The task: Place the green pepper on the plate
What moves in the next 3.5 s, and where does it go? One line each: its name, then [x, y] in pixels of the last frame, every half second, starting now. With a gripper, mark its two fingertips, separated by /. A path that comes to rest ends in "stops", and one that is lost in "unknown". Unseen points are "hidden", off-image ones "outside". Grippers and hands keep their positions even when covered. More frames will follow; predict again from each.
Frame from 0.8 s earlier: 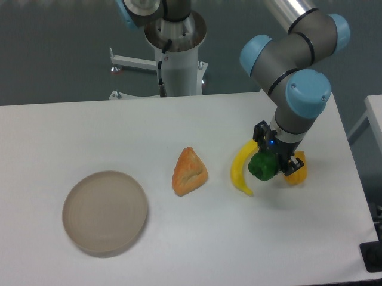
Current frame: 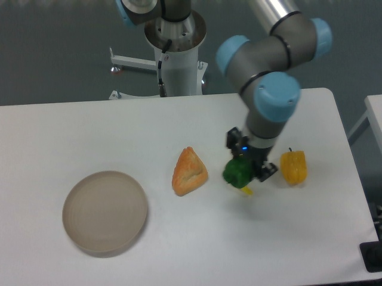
green bell pepper: [238, 172] [166, 188] [106, 202] [96, 209] [99, 205] stops
gripper: [246, 170]/[245, 169] [172, 181]/[172, 180] [113, 201]/[105, 195] [114, 210]/[88, 189] [153, 205]/[123, 186] [234, 184]/[207, 162] [267, 166]/[248, 139] [266, 174]/[247, 147]

